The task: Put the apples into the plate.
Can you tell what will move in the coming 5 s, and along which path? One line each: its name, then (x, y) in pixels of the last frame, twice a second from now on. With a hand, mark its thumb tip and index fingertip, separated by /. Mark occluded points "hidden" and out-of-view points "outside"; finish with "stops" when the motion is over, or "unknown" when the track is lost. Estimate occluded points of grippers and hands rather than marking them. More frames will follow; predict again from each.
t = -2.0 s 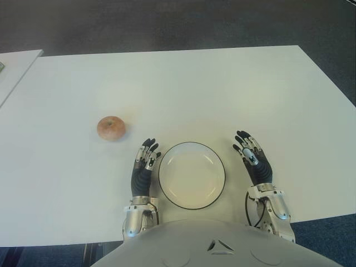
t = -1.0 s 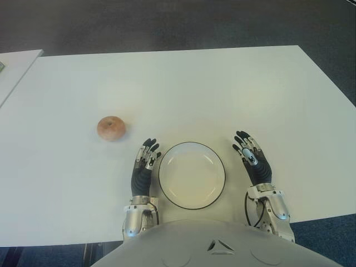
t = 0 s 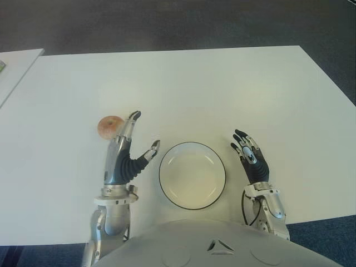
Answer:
left robot hand: (159, 141)/(140, 112) (149, 136)/(134, 99) (138, 138)/(129, 98) (130, 140)/(125, 105) (125, 143)/(121, 111) (122, 145)/(118, 115) (121, 143)/(116, 114) (122, 140)/(117, 112) (123, 138)/(117, 109) (124, 137)/(117, 108) (125, 136)/(117, 108)

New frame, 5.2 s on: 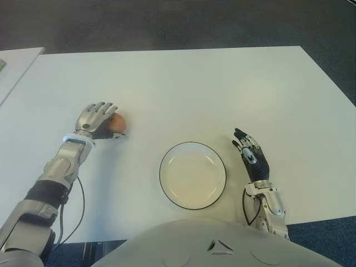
right robot hand: (244, 149)/(236, 129) (246, 149)/(239, 129) (248, 149)/(240, 130) (250, 149)/(243, 129) (252, 149)/(247, 129) (253, 148)/(247, 128) stops

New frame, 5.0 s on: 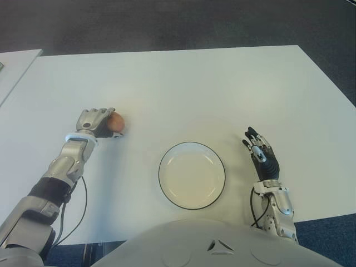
red-yellow apple: (111, 123) (113, 115) (114, 107) (118, 97) (143, 105) (182, 132) (198, 153) (200, 167) (200, 170) (196, 171) (192, 174)
left robot hand: (122, 135)/(115, 109) (124, 129)/(117, 100) (126, 123)/(118, 90) (130, 116)/(123, 79) (154, 126)/(150, 85) (187, 154)/(193, 113) (197, 175)/(213, 136) (195, 189)/(216, 151) (196, 192)/(216, 154) (193, 193)/(211, 157) (187, 195)/(207, 160)
right robot hand: (254, 146)/(249, 127) (254, 147)/(248, 128) (254, 149)/(246, 129) (255, 149)/(246, 129) (255, 148)/(247, 128) (253, 146)/(246, 127) (251, 145)/(246, 126) (250, 143)/(245, 126) (249, 143)/(244, 125) stops

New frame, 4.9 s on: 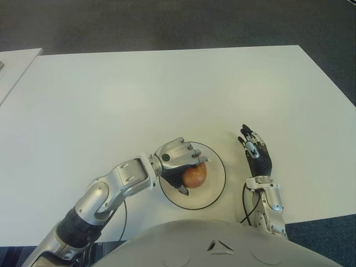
red-yellow apple: (192, 174) (190, 174) (187, 173) (186, 173) (185, 173) (185, 172) (178, 172) stops
left robot hand: (188, 195)/(207, 160) (185, 195)/(206, 161) (180, 192)/(203, 161) (180, 192)/(201, 161) (183, 192)/(200, 159) (186, 192)/(199, 158) (190, 192)/(205, 157) (190, 194)/(205, 158) (190, 193)/(206, 157) (174, 155)/(179, 133) (159, 117)/(152, 110)

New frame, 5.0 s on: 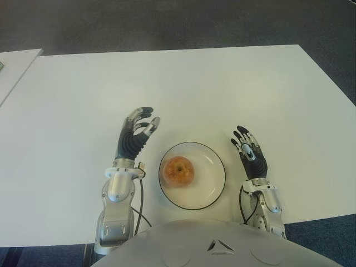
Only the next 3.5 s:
left robot hand: (159, 117)/(152, 110) (157, 132)/(152, 124) (158, 141)/(152, 131) (161, 144)/(153, 133) (164, 148)/(154, 134) (164, 149)/(151, 135) (162, 149)/(152, 137) (165, 152)/(156, 139)
right robot hand: (244, 145)/(238, 126) (242, 148)/(237, 129) (244, 149)/(239, 131) (248, 149)/(242, 131) (252, 149)/(245, 132) (256, 149)/(254, 132) (259, 150)/(258, 131) (261, 150)/(261, 131)

